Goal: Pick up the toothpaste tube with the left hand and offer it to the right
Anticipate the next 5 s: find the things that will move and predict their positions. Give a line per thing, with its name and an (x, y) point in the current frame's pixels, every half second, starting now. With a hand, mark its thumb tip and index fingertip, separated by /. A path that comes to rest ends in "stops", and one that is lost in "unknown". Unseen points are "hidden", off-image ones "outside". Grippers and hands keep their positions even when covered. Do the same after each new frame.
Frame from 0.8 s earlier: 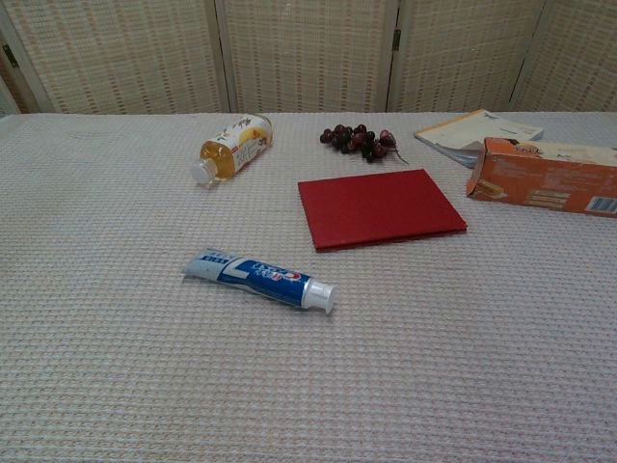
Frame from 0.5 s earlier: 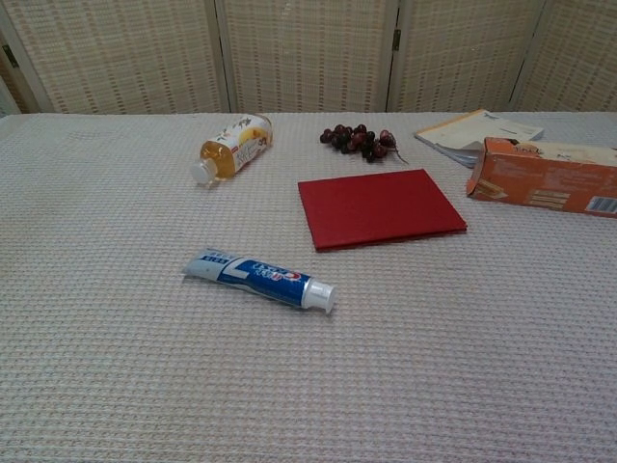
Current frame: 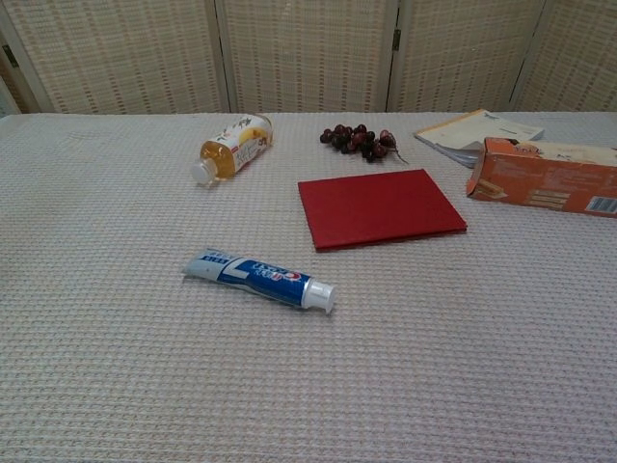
blue and white toothpaste tube: (260, 280) (260, 280) (260, 280) (260, 280) (259, 281) (259, 271) (265, 219) (263, 162) (257, 142) (255, 143) (250, 148)
left robot hand: outside outside (165, 275)/(233, 211) (199, 297)/(272, 246) (225, 296)/(264, 263) (245, 282)/(258, 255) (250, 235)/(259, 201) (246, 182)/(254, 140) (240, 164)/(246, 118) (238, 165)/(244, 119) (234, 171)/(240, 124)
right robot hand: outside outside outside outside outside outside (590, 122)/(556, 5) (488, 117)/(461, 4) (393, 110)/(374, 2) (361, 105)/(346, 0) (347, 105)/(335, 1)

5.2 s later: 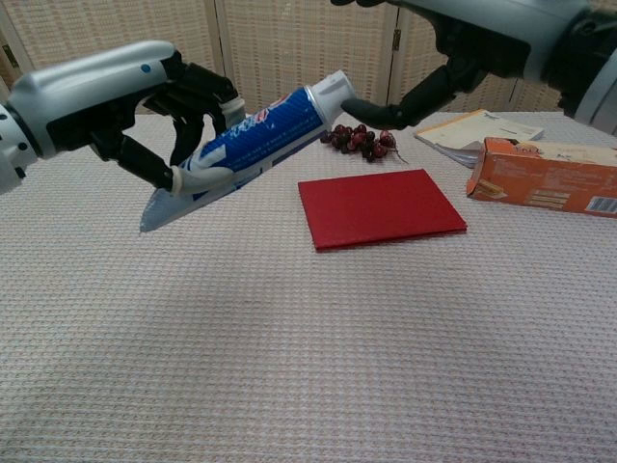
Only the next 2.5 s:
blue and white toothpaste tube: (248, 150) (245, 158) (246, 184) (235, 204) (208, 251) (221, 270)
left robot hand: (231, 174)/(238, 126) (228, 185)/(234, 136) (226, 205)/(237, 159) (217, 223)/(230, 181) (193, 260)/(212, 228) (198, 259)/(233, 228)
right robot hand: (343, 105)/(333, 1) (343, 93)/(333, 0) (338, 85)/(326, 0) (370, 87)/(359, 0) (530, 87)/(516, 0) outside

